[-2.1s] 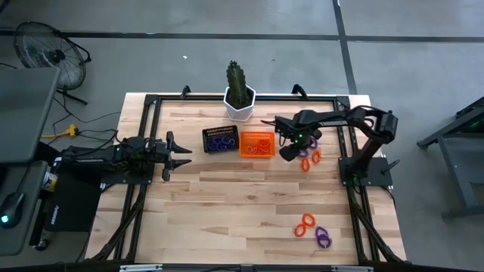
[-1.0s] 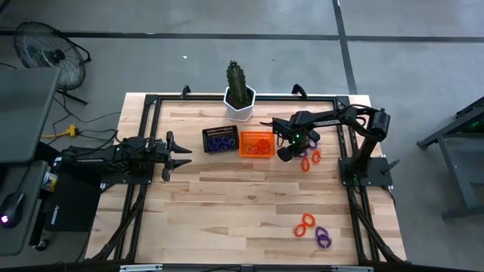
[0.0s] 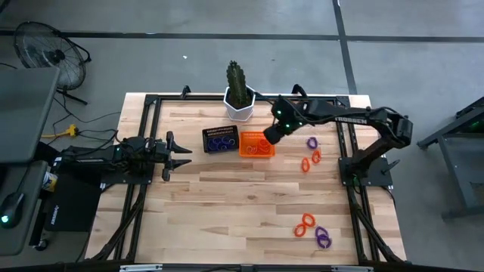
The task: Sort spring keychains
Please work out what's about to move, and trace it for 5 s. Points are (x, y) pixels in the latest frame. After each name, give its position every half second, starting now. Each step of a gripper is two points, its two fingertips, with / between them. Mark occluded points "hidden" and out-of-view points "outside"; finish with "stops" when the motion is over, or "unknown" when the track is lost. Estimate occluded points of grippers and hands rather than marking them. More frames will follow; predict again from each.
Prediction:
robot's right gripper: (272, 134)/(272, 134) (237, 137)/(238, 136) (225, 144)/(226, 144) (227, 142)/(228, 140) (229, 143)/(233, 137) (257, 141)/(262, 136) (292, 148)/(298, 144) (304, 149)/(311, 146) (306, 146)/(312, 144) (304, 149)/(310, 147) (304, 150)/(308, 149)

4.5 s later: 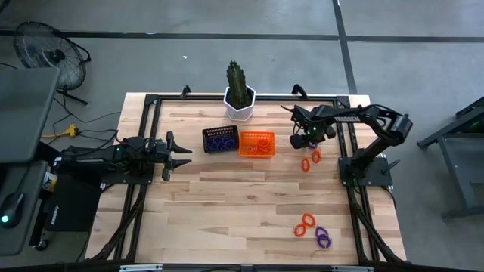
robot's right gripper: (304, 149)/(310, 147) (304, 150)/(308, 149) (306, 150)/(307, 149) (300, 147)/(300, 147) (280, 144)/(280, 144) (267, 137)/(268, 137) (246, 142)/(246, 141) (226, 143)/(227, 143) (225, 138)/(226, 137) (225, 141)/(227, 140) (224, 145)/(228, 141)

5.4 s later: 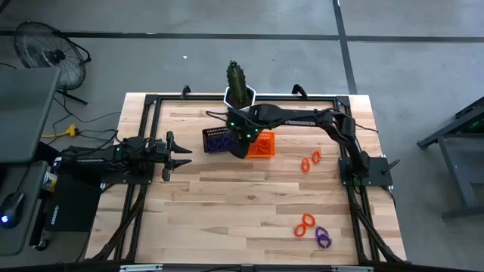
orange spring keychain: (306, 165) (306, 165) (306, 165) (306, 165) (306, 165) (306, 165) (305, 163) (300, 159) (295, 148) (283, 147) (271, 145)
robot's right gripper: (240, 148)/(243, 143) (273, 159)/(277, 155) (297, 168)/(301, 166) (299, 164)/(304, 163) (297, 165)/(303, 164) (298, 163)/(302, 163) (299, 163)/(301, 163) (294, 159)/(295, 159) (291, 145)/(292, 145) (272, 131)/(272, 131) (254, 142)/(254, 141)

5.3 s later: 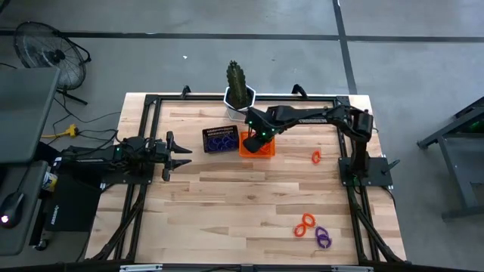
robot's right gripper: (257, 145)/(257, 144) (258, 143)/(259, 143) (256, 147)/(259, 145) (255, 145)/(259, 142) (273, 139)/(279, 134) (301, 137)/(309, 133) (309, 155)/(317, 153) (308, 160)/(316, 160) (305, 157)/(313, 158) (308, 159)/(314, 159) (311, 159)/(313, 159)

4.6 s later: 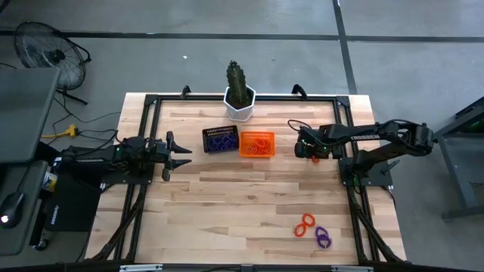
orange spring keychain: (316, 156) hidden hidden hidden hidden hidden (257, 145) stops
robot's right gripper: (309, 159)/(314, 159) (311, 159)/(313, 159) (303, 154)/(304, 153) (284, 138)/(284, 138) (263, 147)/(264, 147) (255, 146)/(256, 145) (249, 144)/(251, 143) (251, 151)/(256, 149) (279, 168)/(284, 165) (288, 193)/(293, 189) (302, 217)/(306, 213)

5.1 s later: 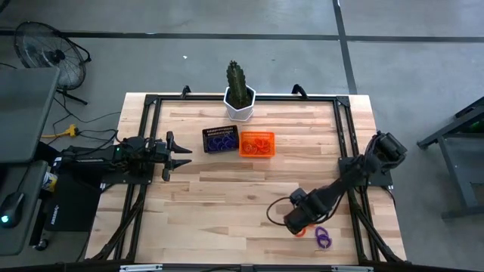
orange spring keychain: (309, 220) hidden hidden hidden hidden hidden (250, 145) stops
robot's right gripper: (304, 218)/(308, 215) (300, 220)/(305, 217) (301, 214)/(304, 212) (299, 209)/(299, 209) (278, 187)/(278, 186) (264, 157)/(264, 157) (249, 146)/(250, 146) (249, 145)/(249, 144) (247, 145)/(250, 143) (254, 153)/(260, 150) (273, 167)/(278, 162)

